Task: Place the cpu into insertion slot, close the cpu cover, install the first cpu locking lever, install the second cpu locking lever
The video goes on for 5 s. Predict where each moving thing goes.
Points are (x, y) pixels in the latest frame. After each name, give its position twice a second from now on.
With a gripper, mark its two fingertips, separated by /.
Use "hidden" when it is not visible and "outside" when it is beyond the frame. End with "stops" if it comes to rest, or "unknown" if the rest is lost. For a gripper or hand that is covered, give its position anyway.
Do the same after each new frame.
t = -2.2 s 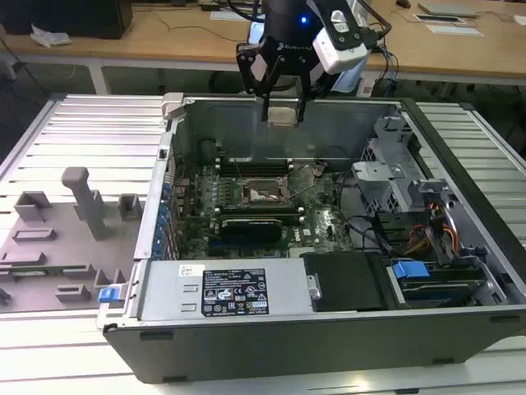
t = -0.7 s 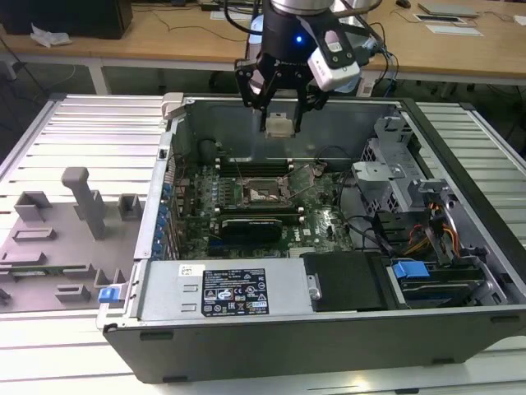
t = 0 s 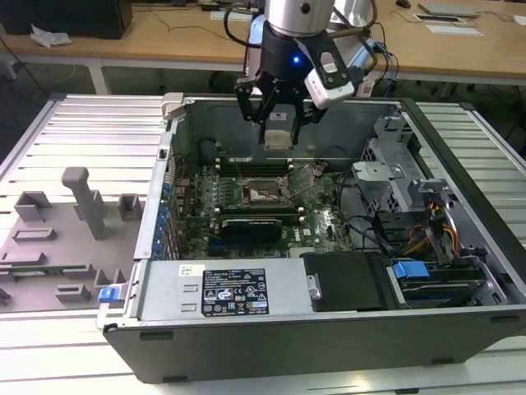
square silver CPU: (278, 140) (278, 146) (278, 151) (278, 154) (279, 155) (279, 155) (279, 156) (279, 157) stops
gripper: (291, 143)/(264, 142) (291, 149)/(264, 148) (292, 155)/(265, 152) (293, 157)/(266, 152) (294, 159)/(268, 151) (294, 160)/(270, 151) (294, 161)/(271, 151) (294, 163)/(272, 152) (294, 165)/(274, 152) stops

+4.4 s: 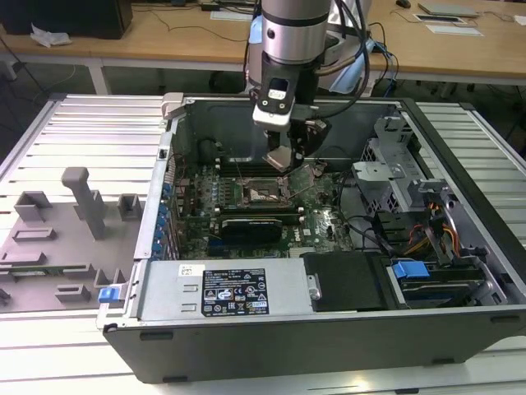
square silver CPU: (280, 159) (280, 160) (280, 162) (280, 165) (280, 168) (280, 174) (280, 177) (278, 177) (276, 178) (273, 180) (269, 182)
gripper: (294, 166)/(275, 152) (294, 167)/(276, 153) (293, 170)/(278, 154) (292, 174)/(280, 157) (290, 178)/(281, 161) (288, 185)/(282, 167) (286, 189)/(282, 171) (285, 188)/(280, 171) (283, 189)/(279, 172) (278, 190)/(275, 173) (275, 193)/(271, 176)

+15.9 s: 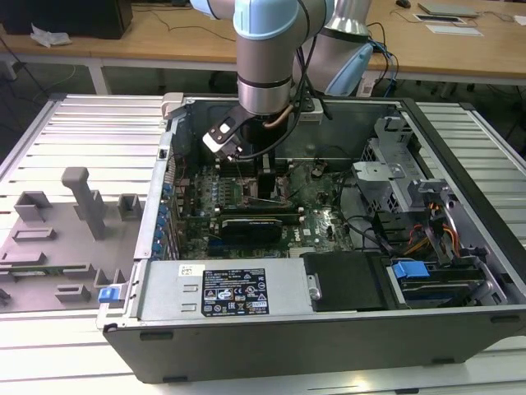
gripper: (264, 198)/(262, 179) (264, 196)/(263, 182) (263, 190)/(263, 189) (264, 190)/(264, 189) (265, 188)/(265, 188) (266, 180)/(266, 180) (267, 173)/(267, 173) stops

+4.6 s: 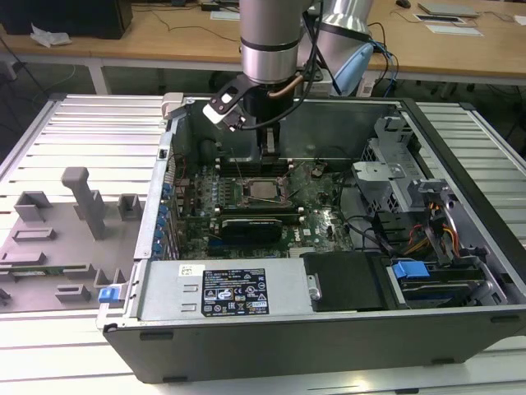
gripper: (267, 172)/(267, 172) (267, 170)/(267, 169) (281, 170)/(281, 169) (283, 168)/(283, 168) (286, 167)/(286, 167) (305, 167)/(305, 167) (315, 167)/(315, 167) (319, 168)/(318, 168) (318, 173)/(318, 173) (317, 174)/(317, 174) (306, 174)/(306, 173)

